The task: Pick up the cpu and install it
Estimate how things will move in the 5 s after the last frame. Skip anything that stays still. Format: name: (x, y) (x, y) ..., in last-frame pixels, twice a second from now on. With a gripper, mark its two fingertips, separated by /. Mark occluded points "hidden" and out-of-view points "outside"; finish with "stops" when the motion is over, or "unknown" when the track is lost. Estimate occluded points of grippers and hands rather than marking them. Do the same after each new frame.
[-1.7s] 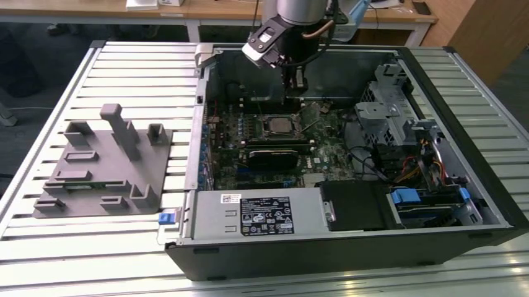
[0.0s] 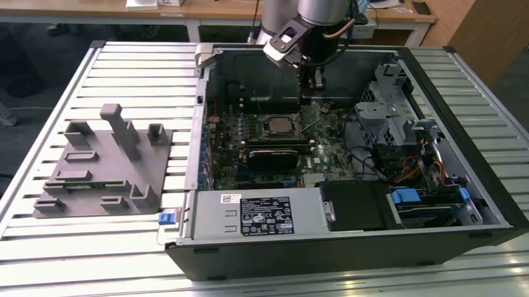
gripper: (303, 108)/(303, 108) (309, 108)/(309, 108) (314, 109)/(314, 108) (317, 109)/(317, 109) (322, 110)/(322, 110) (326, 111)/(326, 111) (327, 112)/(327, 112) (326, 114)/(326, 114) (325, 116)/(325, 116) (322, 116)/(322, 115) (315, 115)/(315, 115)

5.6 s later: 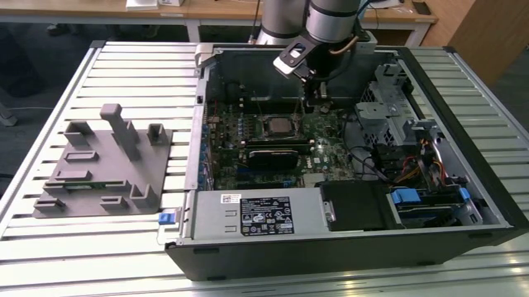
metal CPU socket retention plate: (299, 114) (298, 114) (296, 114) (293, 115) (290, 116) (286, 117) (284, 119) (282, 122) stops
gripper: (307, 115)/(307, 115) (305, 116)/(305, 115) (303, 117)/(303, 117) (300, 118)/(300, 118) (292, 119)/(292, 119) (282, 120)/(282, 120) (276, 121)/(276, 121) (272, 123)/(272, 123) (272, 125)/(272, 125) stops

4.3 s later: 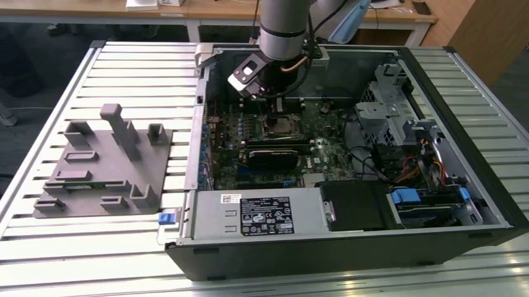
gripper: (272, 126)/(272, 126) (271, 127)/(271, 127) (271, 128)/(271, 128) (273, 128)/(273, 128) (275, 128)/(275, 128) (277, 128)/(277, 128) (277, 126)/(277, 126) (278, 126)/(278, 125) (281, 125)/(281, 125) stops

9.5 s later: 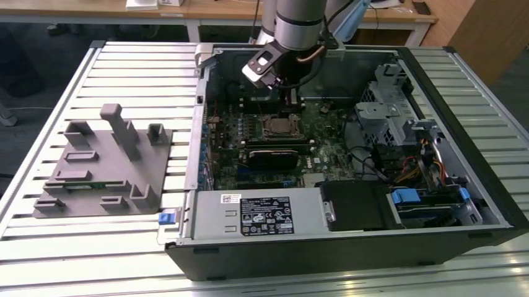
gripper: (283, 120)/(283, 120) (283, 118)/(283, 118) (284, 114)/(284, 114) (285, 109)/(285, 108) stops

